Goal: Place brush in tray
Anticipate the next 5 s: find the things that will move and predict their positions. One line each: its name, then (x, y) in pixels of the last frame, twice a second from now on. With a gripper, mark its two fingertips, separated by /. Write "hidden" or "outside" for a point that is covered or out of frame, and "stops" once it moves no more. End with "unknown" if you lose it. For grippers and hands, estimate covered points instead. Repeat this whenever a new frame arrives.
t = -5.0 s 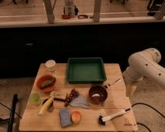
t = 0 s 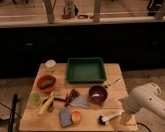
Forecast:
white dish brush with black bristles: (114, 117) (114, 118) (114, 118) (114, 119) (114, 120) (114, 121) stops
robot's right gripper: (122, 124)/(119, 103) (121, 128)/(117, 107) (120, 130)/(115, 109) (119, 130)/(114, 111) (119, 130)/(114, 113) (118, 126)/(116, 118) (118, 120)/(117, 117) (119, 128)/(115, 113) outside/(114, 111) outside/(114, 111) (120, 130)/(115, 111)

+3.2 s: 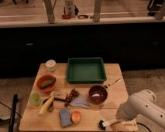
white dish brush with black bristles: (114, 122) (114, 122) (114, 122) (114, 122) (113, 120) (111, 116) (109, 111) (107, 107) (105, 103) (103, 98) (101, 94)
robot's right gripper: (118, 123)/(116, 116) (120, 130)/(115, 111) outside/(114, 111) (121, 130)/(114, 111) (120, 128)/(116, 114) (118, 122)/(118, 119) (119, 118)/(119, 117) (119, 114)/(119, 112) (117, 107)/(117, 106) (114, 101)/(113, 99) (111, 95)/(110, 94)

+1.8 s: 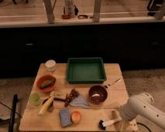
white dish brush with black bristles: (114, 122) (112, 117) (110, 113) (108, 109) (106, 104) (104, 100) (102, 96) (100, 91) (98, 87) (96, 82) (94, 78)
robot's right gripper: (120, 130)/(115, 111) (119, 124)/(117, 117) (119, 121)/(118, 120) (120, 115)/(119, 114) (118, 108)/(118, 107) (115, 103)/(114, 101) (112, 97)/(111, 96) (109, 92)/(109, 90) (105, 86)/(105, 85) (101, 81)/(101, 80) (97, 78)/(97, 77)

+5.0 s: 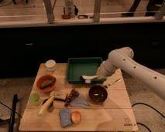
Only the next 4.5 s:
white dish brush with black bristles: (94, 78) (93, 77) (92, 77) (92, 76) (91, 75) (90, 75) (90, 74) (89, 73) (88, 73) (88, 72)
robot's right gripper: (97, 78)/(97, 77) (95, 76)/(94, 75) (93, 75)/(92, 74) (91, 74)/(91, 73) (90, 74)/(90, 73) (89, 74)/(89, 73) (89, 74)/(89, 73) (89, 74)/(89, 73) (89, 74)/(89, 73) (89, 75)/(89, 71)

